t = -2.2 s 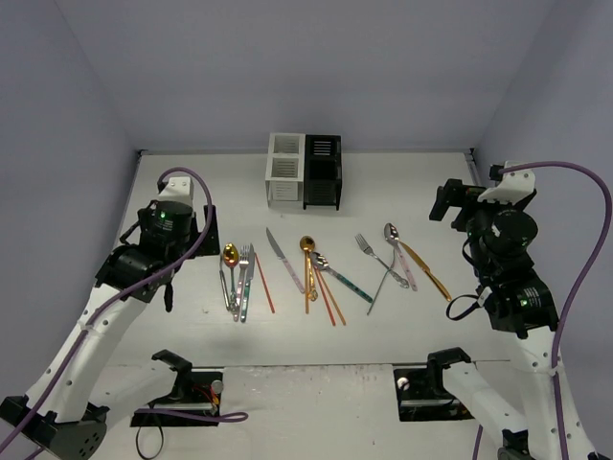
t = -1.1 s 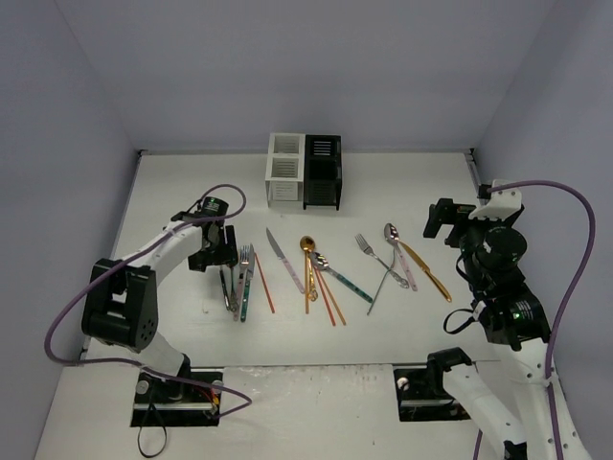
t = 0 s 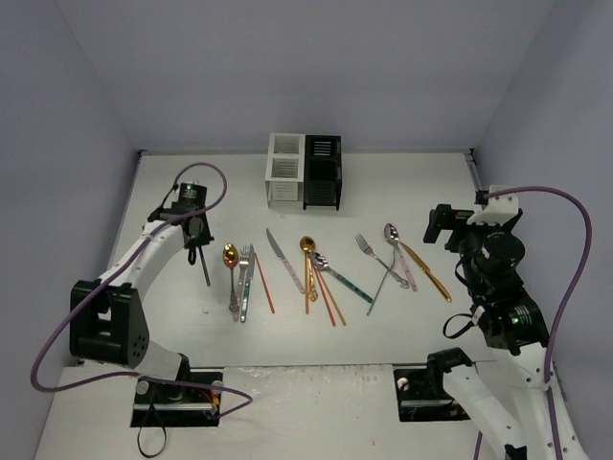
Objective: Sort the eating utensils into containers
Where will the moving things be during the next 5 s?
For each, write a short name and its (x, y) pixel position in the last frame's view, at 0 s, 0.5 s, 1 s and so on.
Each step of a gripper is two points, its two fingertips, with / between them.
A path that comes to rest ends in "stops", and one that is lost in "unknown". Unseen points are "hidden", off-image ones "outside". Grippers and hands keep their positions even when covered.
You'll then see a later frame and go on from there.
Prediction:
teal-handled fork: (201, 251) (227, 166) (267, 103) (282, 108) hidden (279, 138) stops
ornate silver fork: (382, 261) (382, 261) (382, 261) (382, 261) (382, 261) (382, 261) (382, 261) (382, 261) (376, 259) (364, 256) (346, 237)
robot's left gripper: (202, 242)/(202, 242) (213, 131)/(214, 131) (271, 96)/(272, 96) (288, 101)/(289, 101) (288, 134)/(291, 134) (261, 125)/(288, 125) (224, 164)/(257, 162) (210, 231)/(242, 231) (207, 239)/(239, 241) (207, 240)/(239, 243) (222, 232)/(252, 236)
robot's right gripper: (432, 210)/(474, 212) (426, 210)/(468, 211) (420, 211)/(460, 211) (415, 212)/(455, 210) (413, 213)/(453, 211) (398, 213)/(435, 211) (379, 234)/(407, 233) (371, 257)/(384, 254) (368, 262)/(378, 259) (360, 251)/(360, 251) (338, 229)/(338, 229)

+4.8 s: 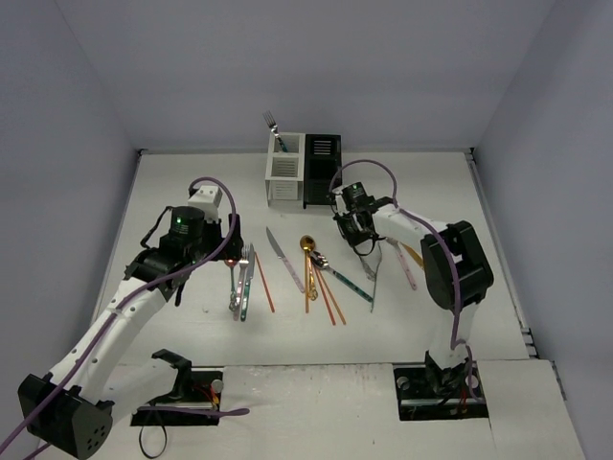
ornate silver fork: (354, 248) (329, 215) (307, 221) (306, 220) (294, 191) (270, 122) (276, 102) (276, 122) (279, 136) stops
robot's left gripper: (211, 240)/(242, 242) (241, 209)/(269, 214) (277, 192)/(300, 202) (296, 198)/(298, 199) (294, 187)/(294, 187) (270, 110)/(270, 110) (278, 96)/(278, 96) (277, 113)/(284, 115) (256, 126)/(282, 132) (239, 161)/(270, 165) (239, 221)/(268, 225)
robot's right gripper: (351, 244)/(351, 244) (321, 207)/(321, 207) (299, 215)/(299, 215) (298, 216)/(298, 216) (298, 218)/(318, 203) (359, 211)/(395, 203) (371, 232)/(407, 223) (364, 248)/(398, 243) (365, 260)/(393, 262) (369, 271)/(389, 275) (373, 272)/(374, 272)

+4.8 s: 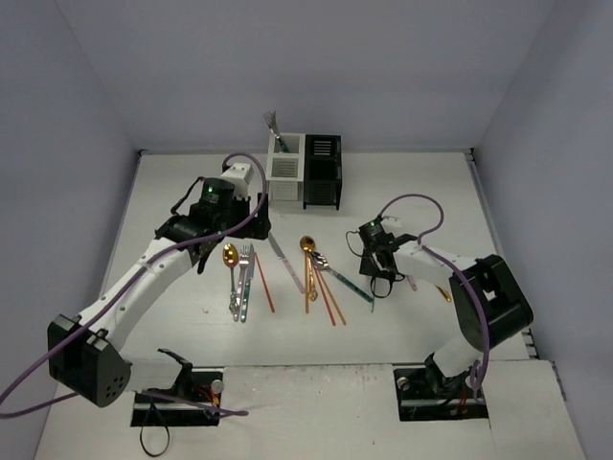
slim iridescent fork: (376, 276) (377, 278) (371, 235) (344, 233) (351, 222) (361, 213) (367, 210) (365, 208) (362, 206) hidden hidden
robot's left gripper: (242, 221)/(270, 225) (243, 222)/(271, 226) (261, 213)/(287, 221) (291, 193)/(312, 210) (293, 189)/(307, 207) (312, 177)/(333, 178) (330, 183)/(353, 175) (340, 180)/(356, 172) (353, 181)/(356, 179) (357, 184)/(357, 184) (346, 181)/(346, 181)
robot's right gripper: (369, 273)/(380, 275) (376, 272)/(376, 272) (367, 228)/(367, 228) (338, 230)/(338, 230) (336, 232)/(336, 232) (356, 210)/(356, 210) (361, 207)/(361, 207) (359, 206)/(359, 206) (356, 205)/(356, 205) (352, 208)/(357, 204) (350, 214)/(365, 203)

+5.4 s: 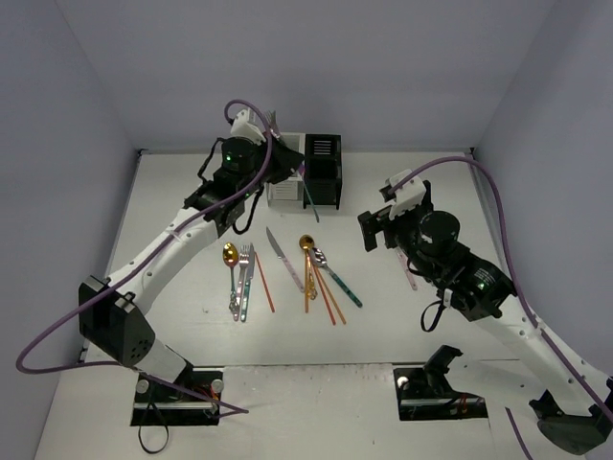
slim iridescent fork: (301, 178) (282, 117) (273, 102) (272, 127) (274, 141) stops
pink-handled fork: (240, 282) (240, 282) (240, 282) (240, 282) (240, 282) (240, 282) (240, 282) (240, 282) (238, 282) (236, 283) (247, 258)
robot's left gripper: (304, 156)/(304, 156) (266, 73)/(266, 73) (280, 104)/(280, 104) (272, 119)/(283, 114) (238, 119)/(259, 115) (252, 228)/(268, 227) (245, 263)/(255, 262) (239, 271)/(247, 270) (236, 273)/(242, 272) (235, 273)/(239, 273) (249, 259)/(250, 259)
robot's right gripper: (359, 217)/(393, 199) (353, 225)/(389, 209) (353, 229)/(388, 215) (355, 231)/(390, 217) (360, 232)/(396, 218) (366, 244)/(401, 228) (366, 252)/(400, 236) stops

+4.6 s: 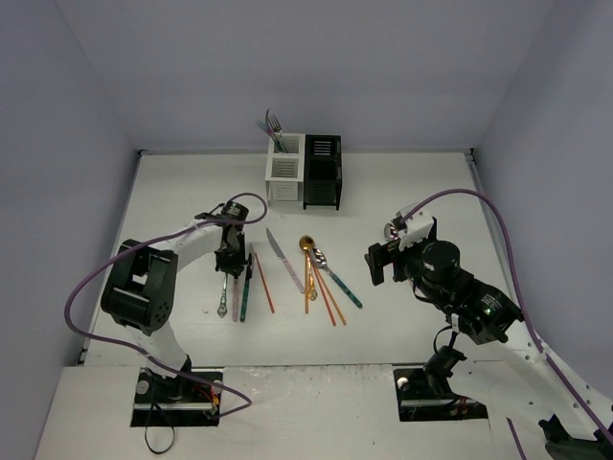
pink-handled fork: (236, 283) (251, 244) (265, 142) (280, 117) (289, 126) (295, 138) stops
ornate iridescent spoon with gold bowl: (225, 279) (225, 279) (225, 279) (225, 279) (225, 279) (225, 279) (225, 279) (225, 279) (226, 277) (229, 274) (244, 255)
robot's left gripper: (239, 273)/(239, 273) (252, 232)/(253, 232) (267, 123)/(268, 123) (288, 88)/(290, 88) (285, 114)/(286, 114) (269, 125)/(286, 126) (224, 155)/(247, 153) (216, 261)/(236, 258) (223, 277)/(233, 276) (230, 271)/(230, 271) (246, 242)/(246, 242)
robot's right gripper: (366, 255)/(400, 238) (367, 254)/(401, 238) (368, 246)/(403, 231) (367, 245)/(402, 230) (370, 242)/(405, 229) (371, 242)/(407, 229) (369, 243)/(404, 229) (363, 247)/(397, 232) (362, 249)/(396, 233) (362, 249)/(396, 233) (332, 240)/(361, 222)

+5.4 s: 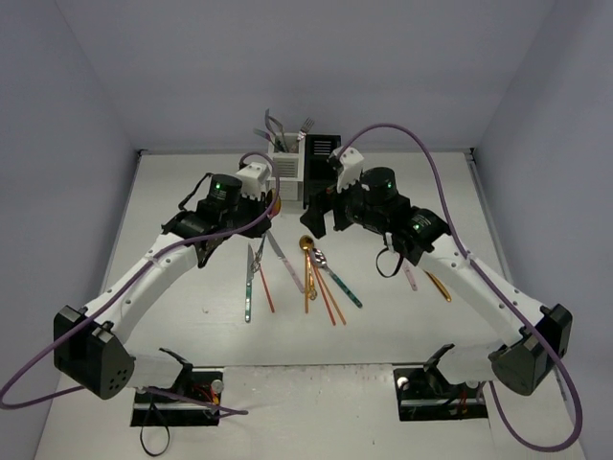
ornate iridescent spoon with gold bowl: (265, 230) (280, 231) (289, 228) (306, 210) (340, 146) (346, 122) (338, 131) (335, 140) stops
robot's left gripper: (270, 224)/(270, 224) (289, 225)/(289, 225) (295, 223)/(295, 223) (272, 215)/(295, 224) (205, 247)/(236, 246) (203, 263)/(234, 261) (204, 262)/(234, 260) (210, 257)/(240, 257) (216, 247)/(246, 249) stops
robot's right gripper: (302, 218)/(329, 202) (287, 206)/(311, 193) (298, 198)/(300, 197) (309, 186)/(309, 186) (363, 108)/(363, 108) (354, 98)/(354, 98) (337, 112)/(338, 112) (339, 145)/(357, 140) (376, 207)/(398, 207) (385, 252)/(408, 256) (387, 251)/(399, 252)

